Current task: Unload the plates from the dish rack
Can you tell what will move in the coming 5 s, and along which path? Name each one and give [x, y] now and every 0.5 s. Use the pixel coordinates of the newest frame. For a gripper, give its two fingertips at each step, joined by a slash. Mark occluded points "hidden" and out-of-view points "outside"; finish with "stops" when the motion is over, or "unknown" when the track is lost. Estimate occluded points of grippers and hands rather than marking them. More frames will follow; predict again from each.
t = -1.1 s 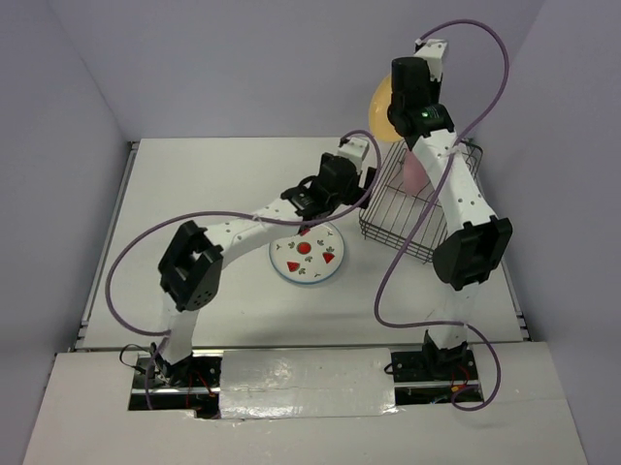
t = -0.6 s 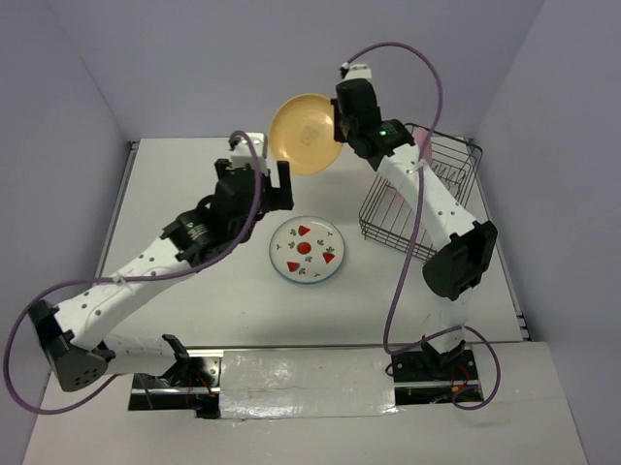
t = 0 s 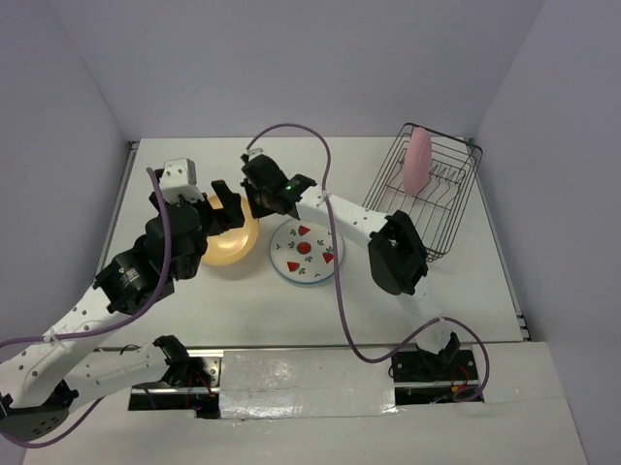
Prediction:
pink plate: [417, 161] [417, 161] [417, 161] [417, 161] [417, 161] [417, 161] [417, 161] [421, 162] [423, 163] [425, 163] [428, 153]
robot's left gripper: [199, 199]/[237, 194] [196, 216]/[232, 208] [199, 220]/[235, 212] [197, 220]/[232, 212] stops
robot's right gripper: [255, 210]/[255, 210] [253, 222]/[253, 222] [249, 225]/[259, 222] [303, 173]/[318, 172] [400, 135]/[419, 137] [405, 145]/[423, 143] [406, 153]/[421, 150] [423, 161]/[431, 161] [432, 164]/[433, 164] [437, 157]/[438, 157] [442, 149]/[443, 149]

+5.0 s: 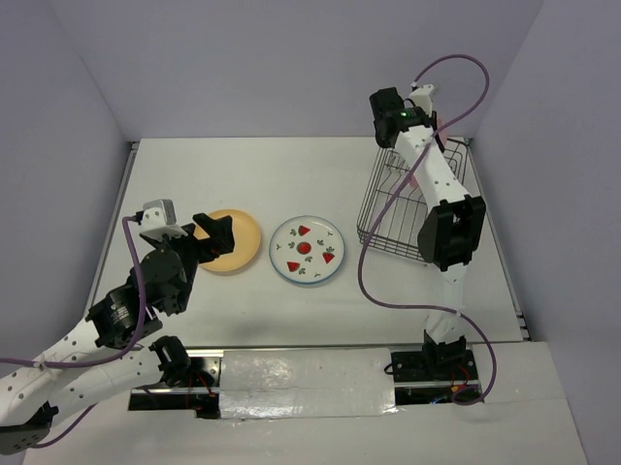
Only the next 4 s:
pink plate: [428, 153] [423, 138] [306, 153] [234, 221] [217, 241] [221, 238] [225, 243] stops
robot's left gripper: [195, 223]/[229, 216] [196, 222]/[231, 216] [187, 220]/[220, 214] [182, 222]/[214, 215] [181, 224]/[214, 217] [182, 224]/[215, 217] [182, 224]/[215, 217] [185, 223]/[219, 217] [208, 220]/[244, 220]
robot's right gripper: [442, 149]/[443, 149] [447, 138]/[447, 138] [337, 151]/[337, 151] [249, 219]/[249, 219] [245, 229]/[245, 229] [253, 232]/[253, 232] [253, 235]/[263, 234] [259, 228]/[285, 225] [304, 211]/[338, 207]

